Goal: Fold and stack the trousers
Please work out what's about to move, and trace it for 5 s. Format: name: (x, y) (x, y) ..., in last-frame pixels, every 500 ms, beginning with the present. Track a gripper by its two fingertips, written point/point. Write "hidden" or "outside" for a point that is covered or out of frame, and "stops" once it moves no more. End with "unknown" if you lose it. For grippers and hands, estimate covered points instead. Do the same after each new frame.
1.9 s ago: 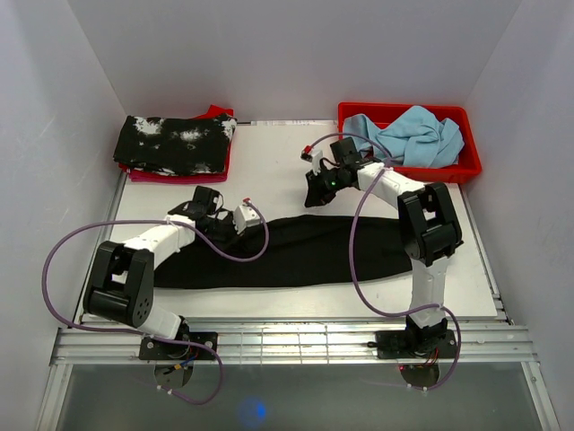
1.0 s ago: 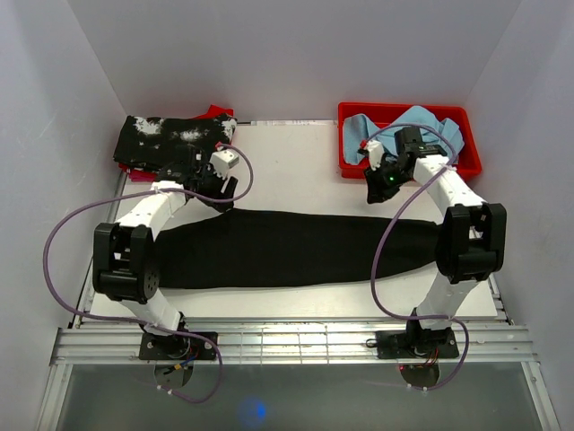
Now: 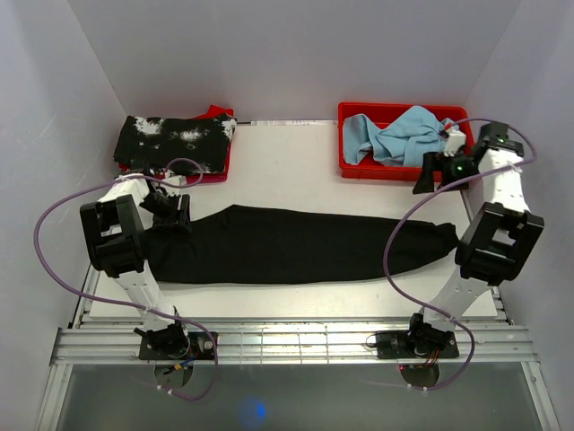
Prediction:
black trousers: (286, 246) (286, 246) (286, 246) (282, 245) (278, 244) (273, 243) (264, 244) (258, 244) (255, 244) stops
robot's left gripper: (176, 234)/(192, 233) (177, 228)/(193, 228) (175, 226)/(192, 225) (174, 220)/(190, 220) (176, 215)/(192, 216) (194, 227)/(209, 230) (202, 239)/(215, 239) (205, 244)/(218, 242) (206, 249)/(219, 248) (206, 243)/(221, 242) (209, 221)/(223, 222)
robot's right gripper: (413, 192)/(435, 191) (432, 232)/(453, 235) (434, 236)/(454, 238) (439, 237)/(439, 238) (439, 220)/(440, 220) (391, 211)/(392, 211) (336, 215)/(337, 215) (306, 221)/(307, 221) (293, 222)/(294, 223) (278, 223)/(286, 226) (286, 191)/(298, 195)

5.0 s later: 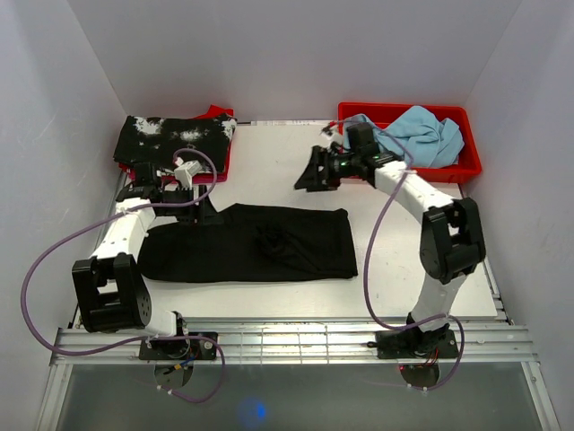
robot's left gripper: (210, 219)/(224, 221) (269, 204)/(280, 213) (273, 239)/(275, 241) (243, 254)/(249, 262) (241, 232)/(255, 239) (238, 247)/(253, 251) (250, 244)/(254, 246) (255, 228)/(255, 228) (247, 237)/(247, 237) (244, 235)/(246, 236) (226, 208)/(244, 213)
robot's right gripper: (294, 187)/(305, 190) (337, 221)/(337, 221) (340, 233)/(340, 233) (343, 237)/(344, 237) (354, 225)/(362, 227) (351, 230)/(363, 233) (351, 230)/(363, 233) (351, 231)/(362, 233) (351, 238)/(360, 240) (341, 241)/(348, 243) (338, 243)/(338, 243)

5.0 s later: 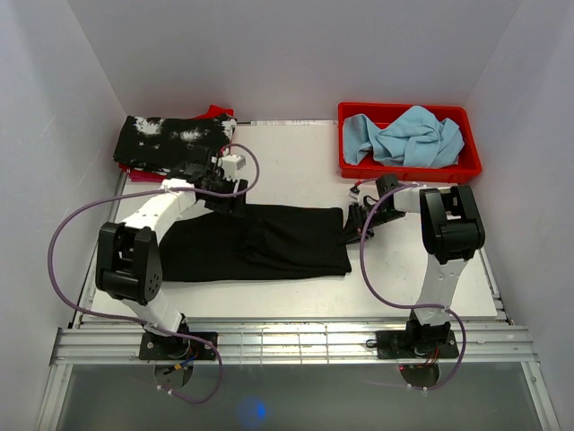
black trousers: (249, 243) (286, 235) (296, 232) (284, 232) (272, 234) (266, 234) (261, 234) stops
robot's left gripper: (228, 211)/(246, 216) (171, 214)/(192, 211) (184, 243)/(201, 238) (200, 245)/(201, 245) (203, 243)/(204, 243) (211, 244)/(211, 244) (215, 244)/(216, 244) (215, 244)/(216, 244) (201, 244)/(211, 236) (191, 223)/(202, 218) (208, 233)/(215, 230)
robot's right gripper: (338, 243)/(338, 243) (374, 225)/(374, 225) (378, 213)/(378, 213) (341, 206)/(341, 206) (285, 211)/(285, 211) (242, 226)/(242, 226) (222, 228)/(222, 228) (216, 234)/(216, 234) (204, 227)/(213, 230) (243, 185)/(251, 188) (282, 189)/(293, 191)

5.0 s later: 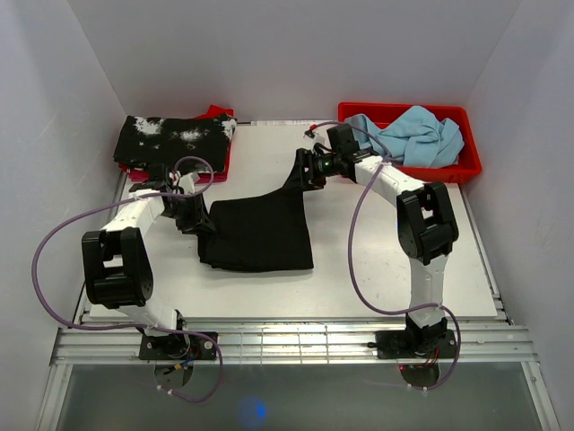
black trousers: (258, 232) (258, 232) (251, 227) (248, 229) (250, 231) (256, 232) (269, 235) (278, 236) stops
robot's left gripper: (208, 233)/(215, 230) (209, 233)/(216, 231) (216, 210)/(216, 210) (206, 238)/(206, 238) (204, 227)/(210, 220) (191, 230)/(196, 226) (216, 244)/(216, 244) (226, 241)/(226, 241) (230, 240)/(230, 240) stops
robot's right gripper: (282, 189)/(293, 191) (285, 189)/(297, 191) (290, 191)/(302, 193) (292, 198)/(303, 199) (262, 195)/(270, 194) (233, 206)/(241, 205) (227, 216)/(235, 215) (232, 231)/(244, 228) (232, 233)/(244, 229) (232, 236)/(243, 233) (233, 229)/(233, 229)

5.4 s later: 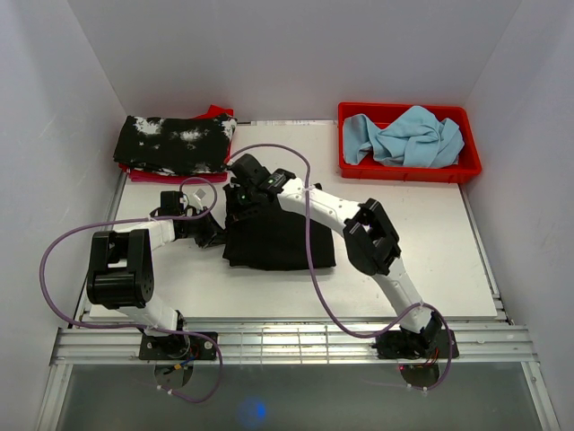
black trousers: (279, 230) (278, 229) (275, 228) (276, 228) (279, 228) (275, 224) (271, 218) (271, 216) (270, 213) stops
robot's left gripper: (233, 239)/(233, 239) (226, 242)/(230, 239) (213, 217)/(216, 215) (239, 240)/(240, 240) (240, 242)/(240, 242) (239, 242)/(239, 242) (236, 195)/(242, 191) (250, 211)/(253, 205) (246, 201)/(250, 196) (247, 231)/(250, 225) (218, 182)/(233, 178)
robot's right gripper: (227, 223)/(227, 223) (228, 227)/(228, 227) (226, 223)/(226, 223) (223, 222)/(231, 221) (272, 195)/(287, 196) (300, 232)/(308, 234) (292, 200)/(301, 198) (281, 197)/(288, 203) (283, 189)/(291, 193) (288, 227)/(296, 231) (275, 198)/(286, 192)

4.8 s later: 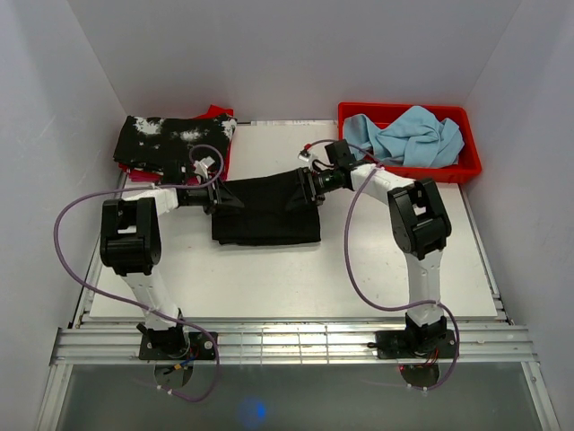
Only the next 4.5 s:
robot's left gripper: (240, 211)/(244, 205) (182, 176)/(200, 166) (179, 212)/(194, 193) (185, 230)/(198, 209) (203, 231)/(218, 212) (218, 223)/(232, 205) (226, 223)/(236, 208) (230, 220)/(234, 212) (232, 221)/(235, 215) (236, 225)/(240, 219)
robot's right gripper: (284, 209)/(293, 210) (242, 215)/(252, 197) (233, 246)/(238, 223) (243, 233)/(244, 230) (249, 227)/(249, 226) (248, 224)/(249, 223) (245, 217)/(246, 216) (248, 222)/(256, 210) (310, 204)/(329, 201) (319, 231)/(336, 240)

